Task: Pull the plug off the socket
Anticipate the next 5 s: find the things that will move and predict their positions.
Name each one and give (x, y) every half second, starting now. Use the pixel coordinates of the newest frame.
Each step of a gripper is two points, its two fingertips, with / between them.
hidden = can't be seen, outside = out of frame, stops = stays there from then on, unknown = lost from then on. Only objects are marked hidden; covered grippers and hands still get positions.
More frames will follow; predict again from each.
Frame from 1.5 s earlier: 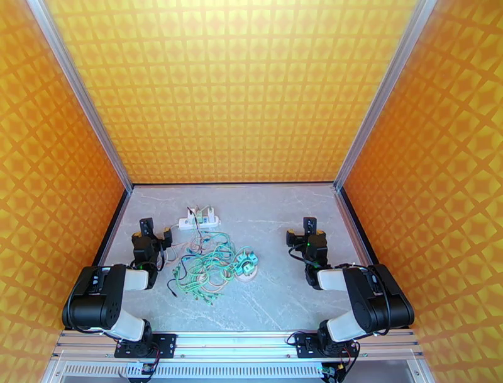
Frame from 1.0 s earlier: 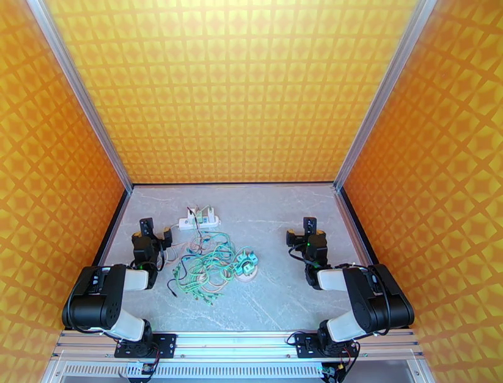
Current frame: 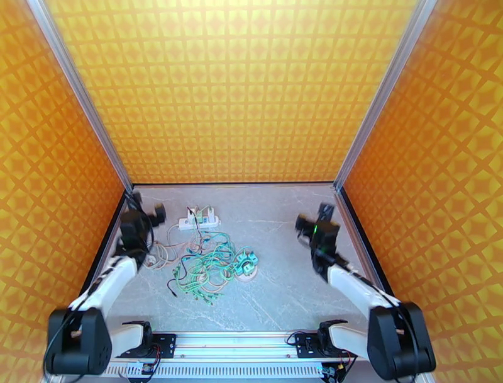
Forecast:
round pink socket: (246, 270) (246, 270) (246, 270) (246, 269) (248, 264) (249, 259) (249, 256) (246, 255) (244, 256) (243, 262) (242, 261)
teal plug: (252, 259) (252, 259) (252, 259) (252, 259) (253, 255) (254, 251) (254, 249) (253, 248) (252, 250) (251, 258) (249, 259)
teal plug: (242, 258) (242, 258) (242, 258) (242, 258) (244, 253) (245, 249) (246, 246) (245, 244) (244, 244) (244, 251) (245, 249)
tangled green and pink cables: (206, 268) (206, 268) (206, 268) (206, 268) (209, 268) (211, 267) (212, 266) (211, 265) (210, 262) (211, 254) (218, 247)
left gripper: (126, 214)/(160, 207) (141, 223)/(173, 218) (156, 231)/(185, 229) (171, 240)/(198, 239) (187, 247)/(211, 249) (203, 255)/(224, 259) (216, 262)/(232, 266) (227, 269)/(237, 272) (234, 273)/(239, 275) (226, 265)/(231, 267) (222, 259)/(228, 261)
right gripper: (300, 218)/(335, 226) (281, 242)/(306, 239) (262, 266)/(277, 253) (247, 283)/(255, 262) (250, 276)/(258, 257) (253, 269)/(261, 253) (253, 258)/(260, 245) (250, 244)/(255, 236) (249, 235)/(252, 232) (255, 247)/(257, 243) (255, 253)/(258, 248)

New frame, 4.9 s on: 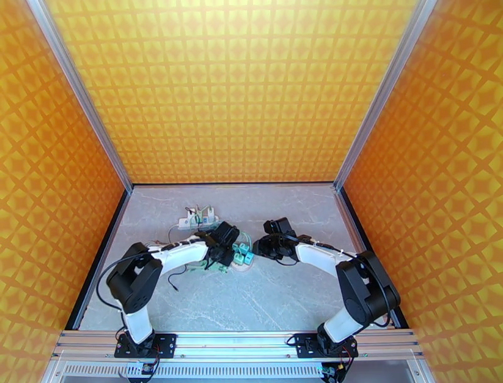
round pink socket: (241, 261) (245, 262) (249, 263) stops
teal plug: (248, 258) (251, 261) (254, 263) (256, 265) hidden hidden hidden hidden hidden hidden hidden
teal plug: (244, 249) (249, 251) (255, 252) (258, 253) (257, 254) (257, 255) (257, 255) (257, 254) (258, 254) (259, 253) hidden
tangled green and pink cables: (217, 247) (223, 245) (228, 242) stops
left gripper: (223, 259)/(228, 262) (220, 256)/(229, 260) (216, 253)/(230, 259) (214, 250)/(233, 254) (221, 249)/(239, 253) (227, 248)/(243, 255) (233, 249)/(243, 255) (237, 250)/(243, 255) stops
right gripper: (254, 252)/(256, 247) (258, 258)/(267, 252) (262, 264)/(277, 257) (257, 272)/(271, 260) (253, 272)/(260, 261) (253, 270)/(259, 261) (253, 270)/(259, 262) (253, 269)/(259, 261) (254, 269)/(260, 261) (255, 268)/(262, 260) (249, 270)/(256, 262)

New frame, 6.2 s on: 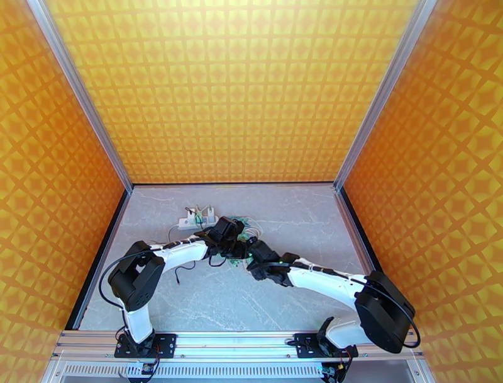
left gripper: (241, 250)/(246, 255) (242, 250)/(247, 255) (243, 250)/(247, 255) (242, 250)/(247, 255) (243, 250)/(247, 255) (234, 246)/(242, 250) (216, 240)/(232, 242) (200, 235)/(223, 236) (193, 236)/(217, 236) (187, 237)/(212, 238) (187, 237)/(212, 238)
right gripper: (251, 270)/(258, 262) (252, 269)/(259, 261) (254, 267)/(261, 260) (251, 268)/(258, 260) (253, 266)/(260, 259) (258, 255)/(265, 247) (264, 234)/(271, 227) (271, 214)/(279, 209) (288, 202)/(297, 200) (292, 212)/(303, 212) (292, 215)/(306, 214)

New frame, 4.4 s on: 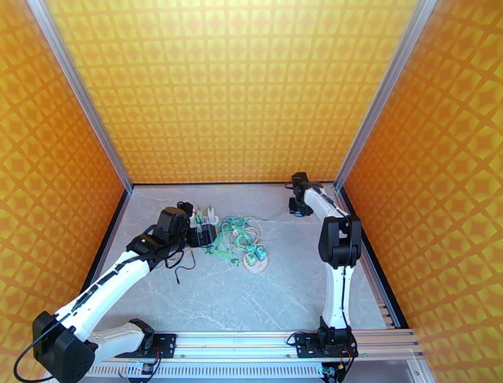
left gripper: (187, 237)/(212, 238) (187, 237)/(212, 238) (187, 237)/(212, 238) (196, 241)/(219, 243) (213, 248)/(235, 251) (222, 249)/(240, 253) (228, 250)/(242, 254) (234, 250)/(245, 254) (238, 249)/(246, 254) stops
right gripper: (292, 212)/(303, 211) (293, 215)/(305, 214) (288, 214)/(310, 215) (280, 215)/(307, 218) (267, 240)/(291, 239) (263, 250)/(284, 245) (261, 256)/(279, 248) (259, 262)/(273, 250) (258, 261)/(269, 251) (258, 258)/(265, 251) (256, 258)/(263, 251)

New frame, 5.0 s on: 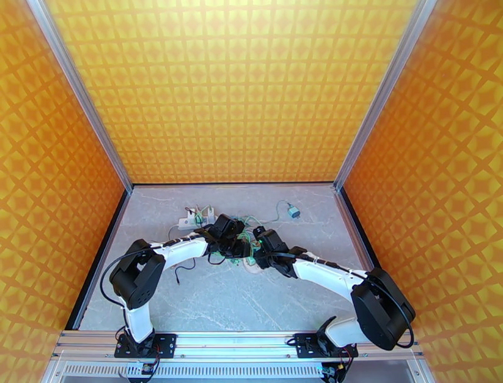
round pink socket: (254, 262) (255, 262) (255, 263) (256, 263) (257, 264) (258, 264) (260, 265) (261, 265) stops
teal plug: (259, 253) (261, 253) (260, 254) (263, 253) hidden hidden hidden (265, 255) (267, 256) stops
right gripper: (256, 258)/(263, 251) (259, 258)/(266, 250) (257, 259)/(264, 251) (260, 257)/(267, 250) (258, 260)/(265, 252) (258, 261)/(265, 253) (259, 261)/(266, 253) (263, 260)/(270, 252) (264, 260)/(271, 252) stops

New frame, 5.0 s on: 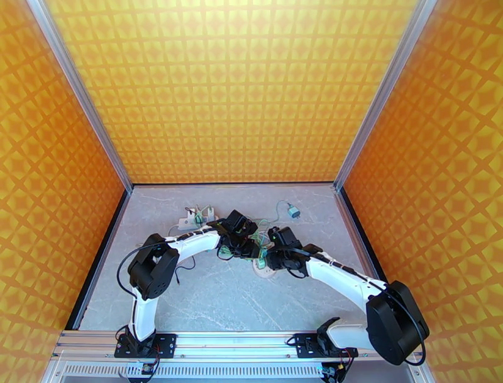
teal plug: (270, 256) hidden (271, 257) hidden hidden hidden hidden hidden hidden (312, 230) (323, 232)
left gripper: (251, 251)/(256, 256) (251, 251)/(256, 256) (253, 251)/(258, 256) (254, 252)/(258, 256) (254, 252)/(259, 257) (255, 252)/(260, 257) (255, 252)/(260, 257) (253, 252)/(259, 257) (237, 244)/(250, 248) (224, 239)/(242, 242) (217, 239)/(236, 240)
right gripper: (267, 261)/(274, 253) (265, 262)/(272, 255) (268, 262)/(275, 254) (268, 262)/(275, 254) (267, 262)/(274, 254) (267, 262)/(274, 254) (268, 260)/(275, 252) (271, 247)/(279, 240) (286, 234)/(295, 229) (307, 231)/(317, 228) (317, 234)/(328, 231)

